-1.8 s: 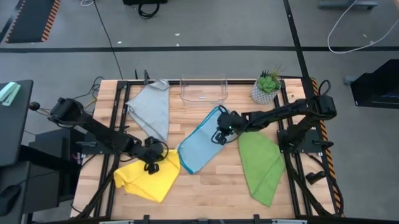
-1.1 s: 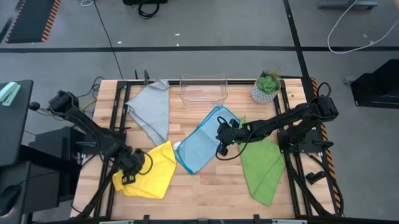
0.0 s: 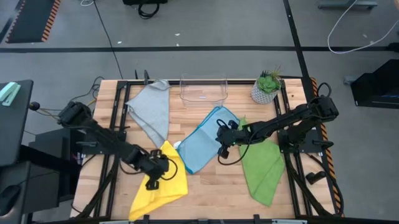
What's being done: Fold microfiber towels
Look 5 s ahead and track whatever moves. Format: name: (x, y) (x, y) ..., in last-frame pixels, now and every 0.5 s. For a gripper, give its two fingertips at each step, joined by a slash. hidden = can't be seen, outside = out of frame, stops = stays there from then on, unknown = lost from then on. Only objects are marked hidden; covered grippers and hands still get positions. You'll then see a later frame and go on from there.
yellow towel: (160, 181) (158, 182) (152, 184) (145, 186) (145, 185) (143, 183) stops
robot's left gripper: (164, 173)/(164, 173) (154, 172)/(154, 172) (148, 173)/(148, 173) (157, 162)/(157, 162) (157, 162)/(157, 162) (163, 159)/(163, 160) (175, 151)/(176, 156) (179, 145)/(180, 151) (182, 149)/(182, 149) (182, 151)/(182, 151) (186, 157)/(186, 157)
robot's right gripper: (216, 140)/(216, 140) (216, 140)/(216, 140) (216, 140)/(216, 140) (215, 139)/(215, 139) (213, 142)/(214, 142) (201, 141)/(201, 141) (199, 155)/(199, 154) (198, 154)/(198, 154) (198, 155)/(198, 154) stops

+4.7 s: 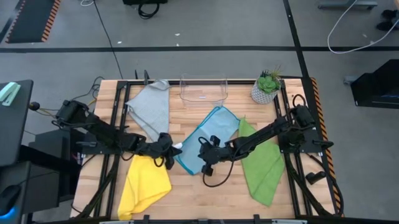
robot's left gripper: (182, 152)/(182, 152) (190, 161)/(190, 161) (191, 164)/(191, 164) (192, 164)/(192, 164) (193, 163)/(193, 163) (186, 159)/(186, 163) (169, 148)/(171, 157) (173, 146)/(174, 152) (180, 151)/(180, 152) (180, 156)/(180, 156) (181, 158)/(179, 164)
robot's right gripper: (199, 157)/(199, 156) (196, 158)/(197, 155) (192, 162)/(189, 154) (194, 161)/(191, 154) (193, 162)/(190, 158) (193, 162)/(193, 162) stops

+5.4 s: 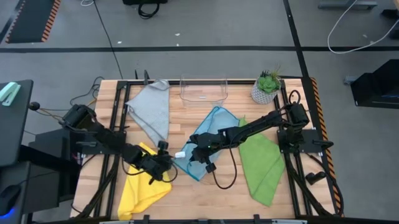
light blue towel: (207, 143) (208, 143) (208, 143) (205, 144) (203, 145) (203, 145) (203, 145) (203, 145) (204, 145) (206, 149) (207, 152)
robot's left gripper: (173, 157)/(173, 162) (180, 153)/(180, 154) (182, 156)/(182, 156) (170, 163)/(170, 163) (170, 162)/(170, 162) (164, 159)/(164, 162) (169, 163)/(169, 164) (173, 157)/(173, 157) (173, 160)/(173, 160) (182, 173)/(182, 174) (186, 173)/(186, 173)
robot's right gripper: (190, 161)/(190, 161) (190, 161)/(189, 161) (189, 161)/(189, 161) (183, 156)/(183, 156) (176, 158)/(176, 158) (176, 162)/(174, 158) (186, 156)/(185, 154) (207, 142)/(207, 141) (202, 147)/(202, 146) (203, 152)/(203, 152) (204, 135)/(204, 134)

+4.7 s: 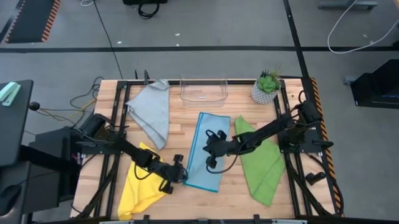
robot's left gripper: (186, 180)/(186, 180) (183, 164)/(183, 164) (175, 145)/(175, 145) (175, 146)/(175, 146) (176, 144)/(176, 144) (175, 142)/(175, 142) (177, 142)/(177, 143) (175, 143)/(175, 144) (175, 145)/(175, 145) (178, 157)/(178, 157) (181, 165)/(181, 166)
robot's right gripper: (204, 148)/(204, 148) (205, 127)/(205, 127) (206, 125)/(206, 125) (206, 124)/(206, 124) (202, 127)/(202, 127) (186, 130)/(186, 129) (203, 123)/(203, 122) (199, 126)/(199, 126) (193, 133)/(193, 133) (203, 133)/(203, 132) (205, 126)/(205, 126)

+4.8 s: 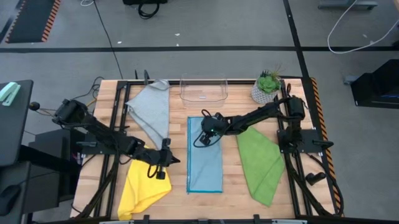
robot's left gripper: (180, 162)/(180, 162) (183, 177)/(183, 177) (189, 188)/(186, 196) (188, 184)/(187, 187) (190, 183)/(190, 183) (196, 186)/(195, 187) (198, 185)/(198, 185) (198, 177)/(198, 177) (198, 173)/(198, 173) stops
robot's right gripper: (204, 129)/(204, 129) (205, 140)/(206, 139) (213, 165)/(213, 164) (214, 170)/(215, 169) (218, 179)/(218, 175) (227, 194)/(226, 185) (224, 196)/(222, 185) (225, 194)/(223, 183) (223, 188)/(223, 178) (225, 186)/(225, 180) (224, 182)/(224, 180)

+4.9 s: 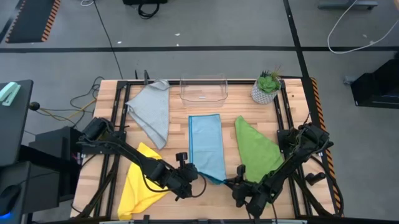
light blue towel: (207, 148) (206, 151) (206, 151) (206, 151) (206, 151) (206, 151) (205, 156) (201, 158) (201, 155) stops
robot's left gripper: (196, 173)/(196, 173) (190, 177)/(190, 183) (190, 183)/(189, 195) (195, 180)/(192, 191) (195, 183)/(192, 191) (195, 183)/(194, 187) (193, 186)/(193, 186) (185, 165)/(185, 165) (186, 143)/(186, 144) (189, 137)/(189, 137) (190, 136)/(190, 136)
robot's right gripper: (224, 182)/(224, 180) (223, 180)/(223, 179) (222, 178)/(222, 177) (222, 178)/(222, 177) (222, 178)/(222, 177) (222, 178)/(222, 177) (223, 186)/(223, 185) (216, 175)/(216, 174) (215, 149)/(215, 148) stops

